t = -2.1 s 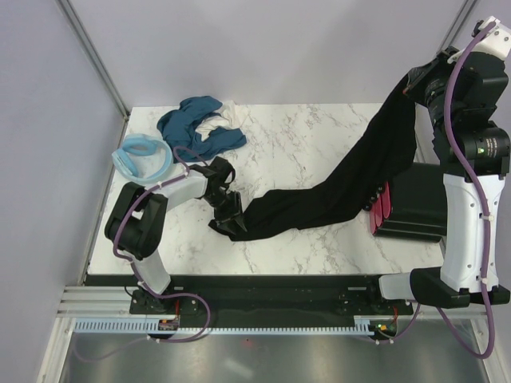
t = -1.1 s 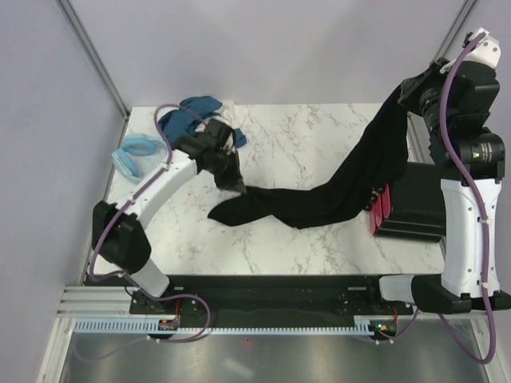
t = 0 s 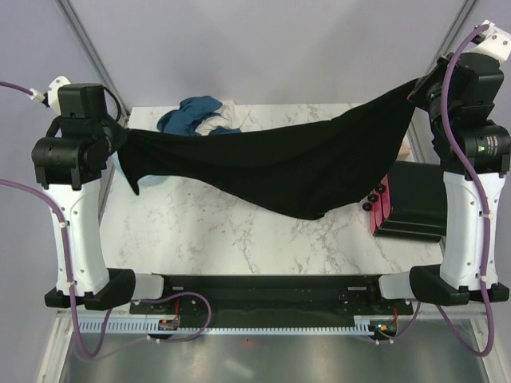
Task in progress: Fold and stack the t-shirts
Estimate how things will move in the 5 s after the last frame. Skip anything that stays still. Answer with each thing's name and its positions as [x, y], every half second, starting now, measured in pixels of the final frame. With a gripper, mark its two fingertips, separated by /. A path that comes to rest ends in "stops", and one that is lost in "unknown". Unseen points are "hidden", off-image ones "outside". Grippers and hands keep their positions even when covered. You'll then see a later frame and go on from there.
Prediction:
black t-shirt: [297, 156] [281, 180] [262, 206] [257, 209] stops
robot's left gripper: [116, 133]/[116, 133] [153, 196]/[153, 196] [175, 233]/[175, 233] [175, 237]/[182, 234] [183, 177]/[191, 172] [239, 167]/[250, 164] [255, 186]/[263, 184] [256, 183]/[256, 183] [250, 178]/[256, 176] [249, 189]/[254, 188] [251, 188]/[251, 188]
robot's right gripper: [422, 80]/[422, 80] [386, 115]/[386, 115] [357, 196]/[357, 196] [355, 194]/[355, 194] [356, 167]/[356, 167] [353, 169]/[353, 169] [351, 168]/[351, 168] [350, 173]/[350, 173] [349, 177]/[349, 177] stops

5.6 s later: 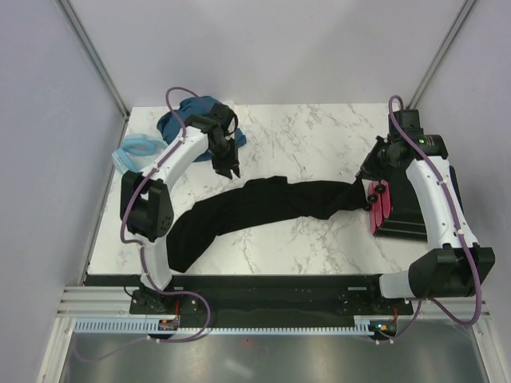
black t-shirt: [254, 210] [254, 210] [254, 210] [251, 206] [255, 187] [269, 162] [255, 149] [254, 154] [267, 169] [253, 192] [246, 195]
robot's left gripper: [233, 177]/[240, 176] [225, 191]/[237, 189] [229, 193]/[232, 193] [227, 190]/[227, 190] [204, 160]/[204, 160] [181, 134]/[181, 134] [132, 140]/[132, 140] [94, 149]/[94, 149] [107, 158]/[107, 158] [148, 172]/[148, 172] [156, 166]/[156, 166]
robot's right gripper: [357, 175]/[357, 175] [361, 178]/[361, 178] [361, 178]/[361, 178] [361, 177]/[361, 177] [374, 144]/[374, 144] [391, 97]/[391, 97] [406, 57]/[406, 57] [448, 21]/[448, 21] [446, 47]/[446, 47] [374, 137]/[374, 137] [325, 82]/[325, 82]

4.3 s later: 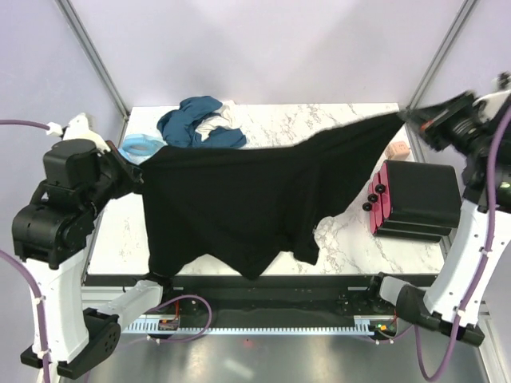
black t-shirt: [255, 191] [249, 194] [245, 197] [269, 190] [294, 179] [282, 179] [256, 189] [250, 188] [264, 179] [289, 164] [284, 187]
robot's left gripper: [140, 166]/[140, 166] [155, 171]/[155, 171] [175, 146]/[175, 146] [189, 146]/[189, 146] [169, 141]/[169, 141] [170, 150]/[170, 150] [182, 154]/[182, 154] [186, 138]/[186, 138] [205, 117]/[205, 117] [169, 142]/[169, 142] [146, 180]/[146, 180]
robot's right gripper: [402, 112]/[402, 112] [339, 96]/[339, 96] [310, 97]/[310, 97] [371, 99]/[371, 99] [458, 84]/[458, 84] [393, 93]/[393, 93] [307, 98]/[307, 98] [346, 106]/[346, 106] [359, 84]/[359, 84] [428, 67]/[428, 67] [459, 76]/[459, 76]

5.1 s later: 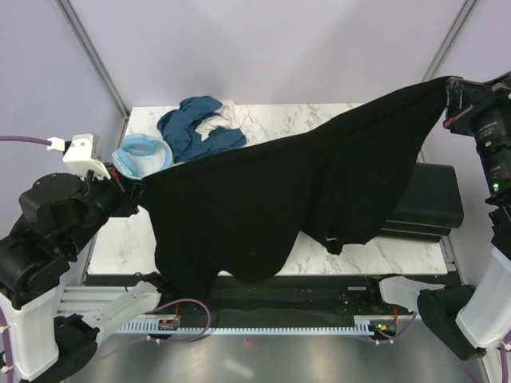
black t-shirt: [281, 193] [262, 204] [246, 195] stops
robot's left gripper: [145, 179]/[145, 179] [185, 151]/[185, 151] [175, 146]/[175, 146] [187, 151]/[187, 151] [187, 153]/[193, 151] [180, 135]/[190, 131] [182, 197]/[193, 194] [177, 231]/[188, 227] [173, 221]/[185, 216] stops
robot's right gripper: [451, 76]/[451, 76] [344, 101]/[344, 101] [355, 126]/[355, 126] [346, 123]/[346, 123] [338, 128]/[341, 128] [341, 100]/[350, 100] [310, 191]/[317, 191] [307, 244]/[315, 242] [296, 250]/[308, 247] [289, 240]/[303, 236] [292, 240]/[306, 236]

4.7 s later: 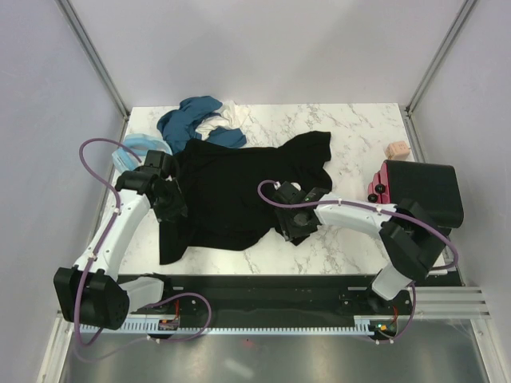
black t-shirt: [244, 195] [244, 195] [245, 198] [247, 203] [252, 205] [257, 207] [259, 207] [259, 207] [260, 206] [261, 204] [262, 202]
robot's left gripper: [174, 219]/[185, 214] [174, 217]/[185, 213] [174, 212]/[185, 207] [179, 205]/[189, 200] [180, 205]/[190, 200] [169, 199]/[180, 192] [181, 156]/[190, 150] [193, 163]/[197, 161] [195, 163]/[195, 163] stops
robot's right gripper: [288, 239]/[302, 235] [299, 238]/[300, 238] [311, 216]/[311, 216] [343, 222]/[343, 222] [338, 217]/[353, 217] [340, 177]/[355, 178] [334, 148]/[349, 150] [321, 152]/[330, 154] [328, 150]/[328, 150] [331, 143]/[331, 143] [328, 137]/[334, 138]

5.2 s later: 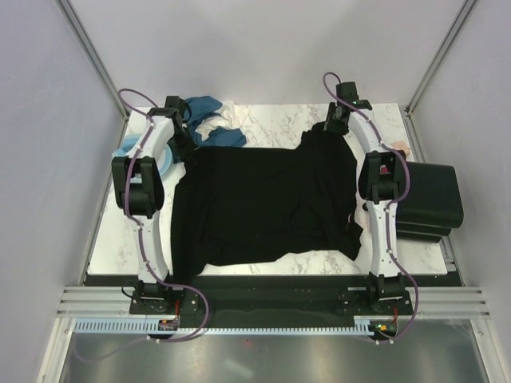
black t-shirt: [263, 201] [263, 201] [263, 201] [263, 201] [263, 201] [263, 201] [257, 198] [250, 199] [246, 196] stops
robot's left gripper: [193, 162]/[194, 161] [184, 193]/[189, 191] [189, 193]/[195, 191] [191, 193]/[196, 191] [191, 193]/[196, 191] [191, 194]/[196, 192] [191, 194]/[196, 192] [191, 196]/[196, 194] [191, 199]/[196, 197] stops
robot's right gripper: [327, 132]/[334, 133] [331, 149]/[339, 150] [346, 225]/[360, 227] [339, 245]/[352, 247] [330, 242]/[346, 245] [337, 241]/[338, 241] [326, 193]/[326, 193] [306, 165]/[306, 165] [283, 153]/[289, 154] [304, 168]/[315, 168] [310, 202]/[320, 203]

